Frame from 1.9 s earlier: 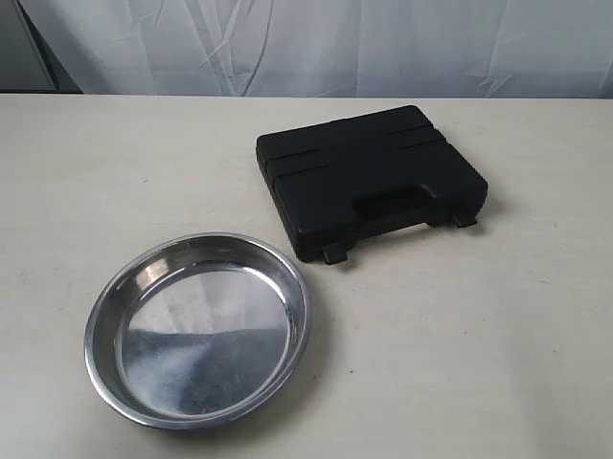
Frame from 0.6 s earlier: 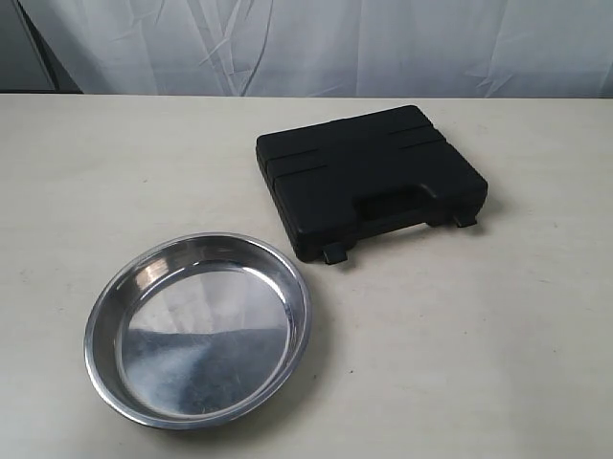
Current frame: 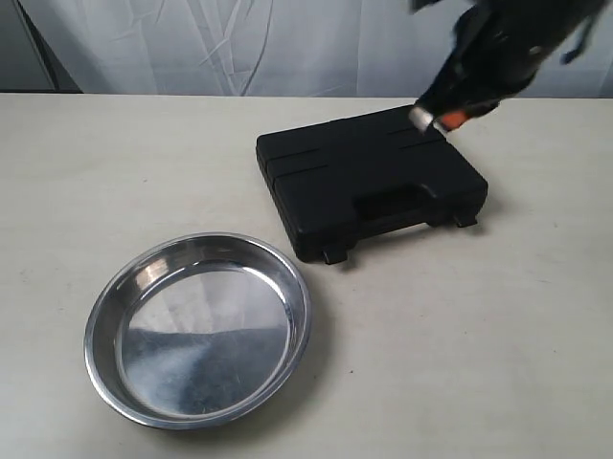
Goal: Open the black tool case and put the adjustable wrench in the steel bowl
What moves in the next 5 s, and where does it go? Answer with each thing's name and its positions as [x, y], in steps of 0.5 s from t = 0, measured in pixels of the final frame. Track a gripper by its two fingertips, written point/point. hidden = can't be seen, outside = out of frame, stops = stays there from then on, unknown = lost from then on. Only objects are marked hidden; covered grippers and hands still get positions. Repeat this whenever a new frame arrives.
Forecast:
black tool case: [372, 182] [372, 182] [372, 182] [372, 182] [372, 182] [372, 182] [372, 182] [372, 182] [377, 186] [410, 201] [434, 222]
robot's right gripper: [436, 128]/[443, 122] [390, 207]/[404, 172] [389, 233]/[397, 202] [388, 240]/[395, 210] [390, 225]/[390, 224] [386, 222]/[386, 222] [376, 227]/[382, 208] [375, 242]/[384, 210] [378, 238]/[385, 213] [383, 213]/[391, 193] [401, 190]/[407, 176]

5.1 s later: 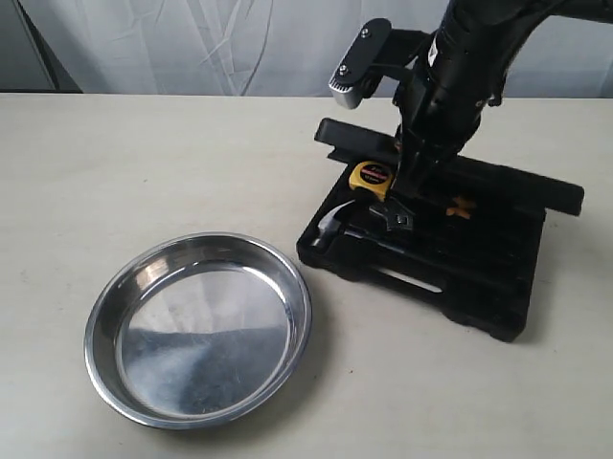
black tool case: [439, 227] [470, 195] [474, 181] [455, 223] stops
adjustable wrench with black handle: [441, 235] [466, 218] [466, 218] hidden hidden hidden hidden hidden hidden hidden hidden
robot's right gripper: [410, 174]/[417, 160] [458, 101]/[463, 90] [485, 39]/[486, 39] [458, 88]/[458, 88] [413, 216]/[413, 216] [400, 263]/[416, 246] [410, 262]/[419, 252] [410, 264]/[420, 254] [409, 274]/[426, 256] [410, 264]/[420, 254] [402, 230]/[413, 221]

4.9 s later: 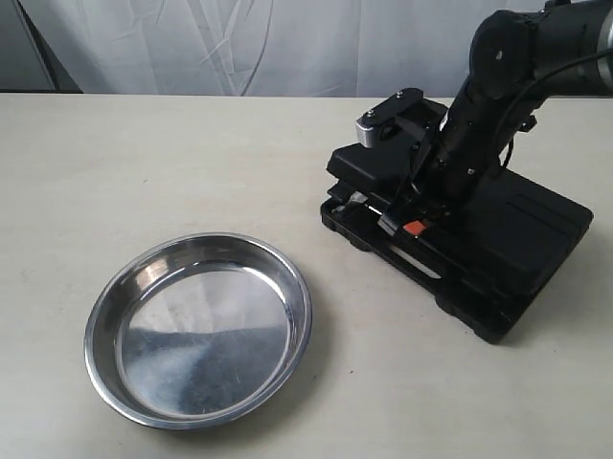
black tool case: [457, 228] [453, 226] [474, 201] [488, 188] [503, 175] [508, 172] [512, 168] [509, 190] [508, 204] stops
adjustable wrench with black handle: hidden [455, 236] [456, 237] [466, 229] [475, 221] [479, 219] [483, 216] stops
robot's right gripper: [402, 230]/[412, 221] [426, 168]/[437, 156] [487, 88]/[497, 76] [546, 58]/[558, 46] [557, 48]/[569, 34] [569, 42]/[583, 28] [571, 41]/[585, 28] [579, 35]/[610, 5] [536, 64]/[537, 63] [451, 165]/[451, 165] [572, 185]/[572, 185]

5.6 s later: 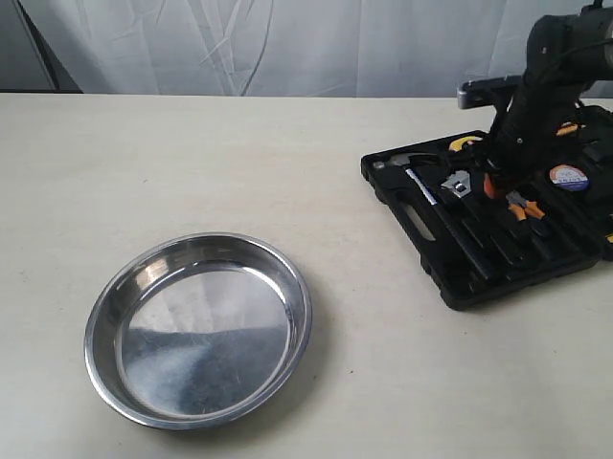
adjustable wrench with black handle: [485, 216] [485, 216] [485, 216] [485, 216] [485, 216] [481, 222] [481, 227] [476, 204] [290, 231] [215, 309] [231, 318]
robot's right gripper: [488, 191]/[488, 191] [466, 193]/[472, 191] [459, 199]/[484, 193] [457, 205]/[482, 199] [455, 206]/[481, 202] [453, 221]/[478, 217] [462, 222]/[480, 219] [463, 179]/[482, 177] [254, 213]/[271, 204] [185, 311]/[204, 298] [203, 321]/[221, 306]

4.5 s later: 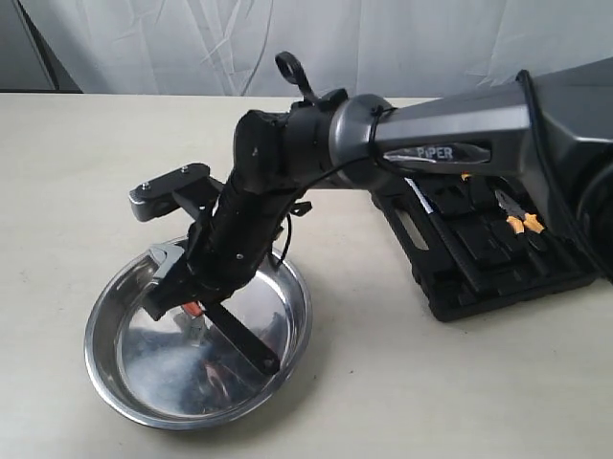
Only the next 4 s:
adjustable wrench with black handle: [215, 309] [231, 318] [222, 333] stops
robot's right gripper: [185, 311]/[204, 298] [203, 321]/[221, 306] [190, 271]/[193, 269] [177, 183]/[177, 183] [311, 275]/[311, 275] [381, 227]/[381, 227] [546, 190]/[546, 190] outside outside

